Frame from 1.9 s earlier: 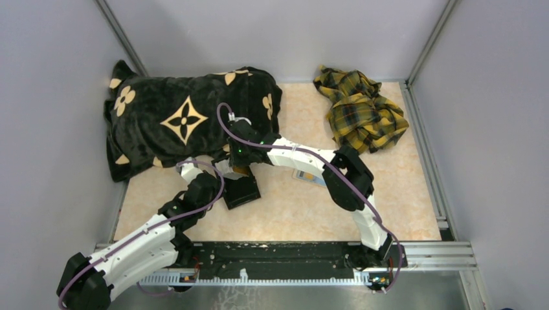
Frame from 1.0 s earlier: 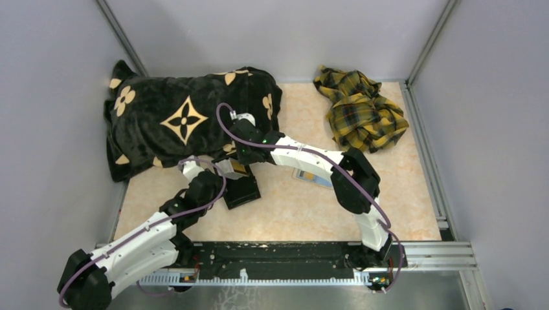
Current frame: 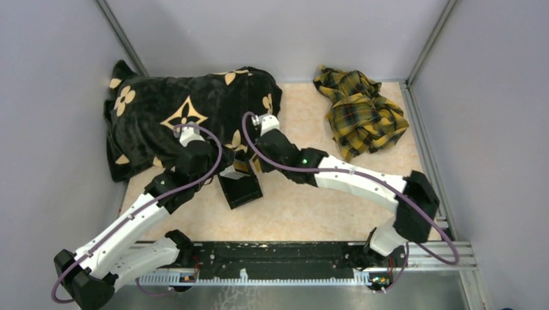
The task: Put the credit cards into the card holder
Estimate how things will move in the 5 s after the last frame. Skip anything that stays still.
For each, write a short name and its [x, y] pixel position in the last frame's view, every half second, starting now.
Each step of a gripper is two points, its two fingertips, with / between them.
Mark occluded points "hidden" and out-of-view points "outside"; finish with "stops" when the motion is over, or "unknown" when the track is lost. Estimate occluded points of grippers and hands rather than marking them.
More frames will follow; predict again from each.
gold credit card: [256, 163] [270, 163] hidden [274, 176] [277, 171] [291, 168] [305, 167] [313, 165] stops
robot's left gripper: [222, 157]/[234, 151] [251, 159]/[263, 152] [265, 169]/[276, 159] [273, 171]/[276, 167] [276, 173]/[276, 173] [287, 166]/[287, 166] [303, 168]/[303, 168] [311, 158]/[311, 158] [308, 161]/[308, 161] [311, 162]/[311, 162] [312, 164]/[312, 164]
robot's right gripper: [259, 158]/[259, 158] [278, 163]/[278, 163] [274, 170]/[274, 170] [273, 175]/[273, 175] [274, 183]/[278, 179] [303, 181]/[313, 179] [320, 162]/[335, 163] [333, 156]/[333, 156] [325, 166]/[326, 166] [331, 174]/[331, 174] [333, 175]/[333, 175]

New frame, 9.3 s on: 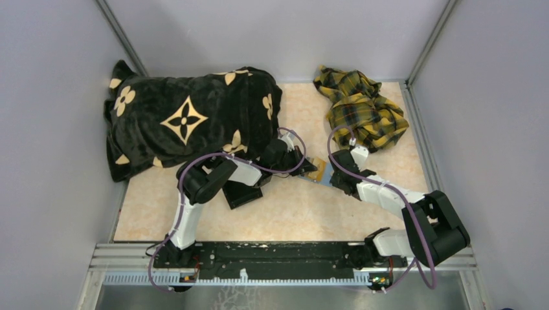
gold credit card: [317, 170] [319, 171] [321, 172] [322, 174] [317, 173] [314, 170] [312, 169] hidden hidden hidden [306, 175]
light blue card holder: [317, 171] [317, 171] [317, 171] [317, 171] [311, 170] [307, 168] [305, 166] [305, 161] [303, 163] [300, 168] [298, 172]
robot's left gripper: [316, 169]/[316, 169] [318, 170]/[318, 170] [320, 171]/[320, 171] [321, 173]/[328, 171] [310, 170]/[324, 169] [307, 168]/[324, 167] [304, 165]/[323, 164] [305, 160]/[326, 160] [299, 165]/[319, 167] [301, 168]/[321, 171] [296, 174]/[313, 173]
robot's right gripper: [338, 180]/[338, 180] [338, 180]/[338, 180] [338, 180]/[338, 180] [338, 180]/[338, 180] [336, 179]/[336, 179] [334, 179]/[334, 179] [333, 179]/[333, 179] [332, 179]/[332, 179] [332, 179]/[332, 179] [331, 178]/[331, 178] [325, 174]/[332, 176]

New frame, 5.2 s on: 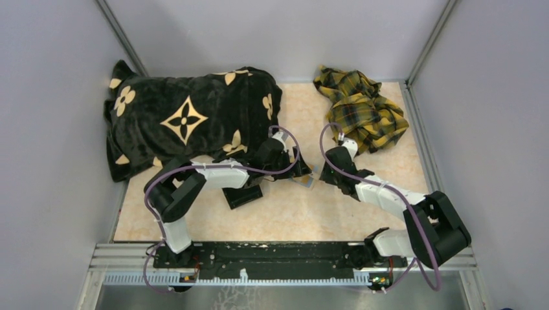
robot's left gripper: [293, 173]/[310, 170] [290, 166]/[304, 165] [295, 159]/[295, 159] [293, 165]/[293, 165] [295, 169]/[295, 169] [297, 169]/[297, 169] [300, 171]/[300, 171] [301, 171]/[301, 171] [306, 176]/[306, 176] [308, 176]/[308, 176] [301, 151]/[309, 152]
robot's right gripper: [323, 173]/[330, 175] [323, 172]/[325, 173] [324, 172]/[324, 172] [324, 174]/[324, 174] [323, 174]/[323, 174] [322, 174]/[322, 174] [321, 174]/[321, 174] [321, 173]/[321, 173] [326, 171]/[326, 171] [328, 168]/[328, 168] [325, 154]/[338, 157]

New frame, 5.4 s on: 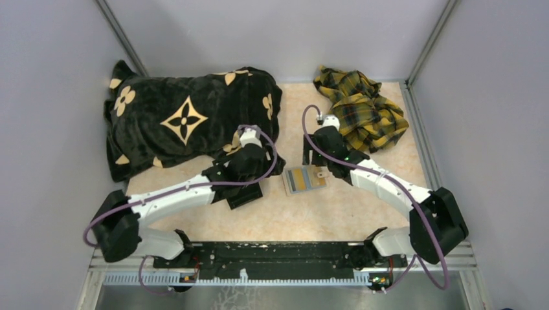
robot's left gripper: [269, 163]/[285, 161] [262, 170]/[277, 166] [233, 169]/[245, 160] [215, 178]/[225, 166] [214, 188]/[223, 177] [217, 190]/[226, 180] [219, 190]/[228, 180] [220, 192]/[229, 182] [221, 192]/[229, 182] [220, 190]/[229, 181] [219, 186]/[228, 177]
robot's right gripper: [305, 155]/[324, 154] [295, 168]/[313, 164] [259, 167]/[276, 158] [228, 167]/[244, 157] [225, 171]/[240, 162] [225, 168]/[238, 162] [226, 169]/[237, 165] [227, 169]/[236, 165] [229, 168]/[234, 166] [232, 168]/[233, 167] [236, 164]/[237, 163]

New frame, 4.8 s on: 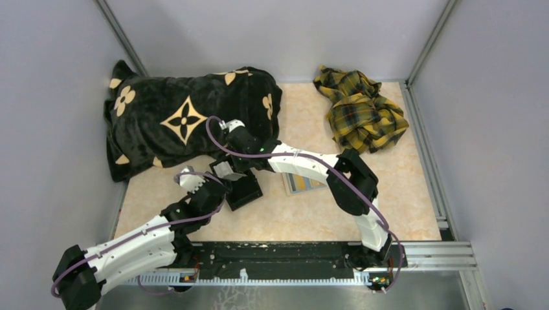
robot's right gripper: [235, 166]/[237, 165] [232, 169]/[237, 166] [234, 174]/[242, 170] [231, 176]/[239, 170] [227, 176]/[235, 172] [226, 175]/[232, 172] [225, 173]/[226, 172] [226, 171]/[228, 170] [234, 187]/[245, 180] [234, 189]/[247, 179] [238, 193]/[251, 183]

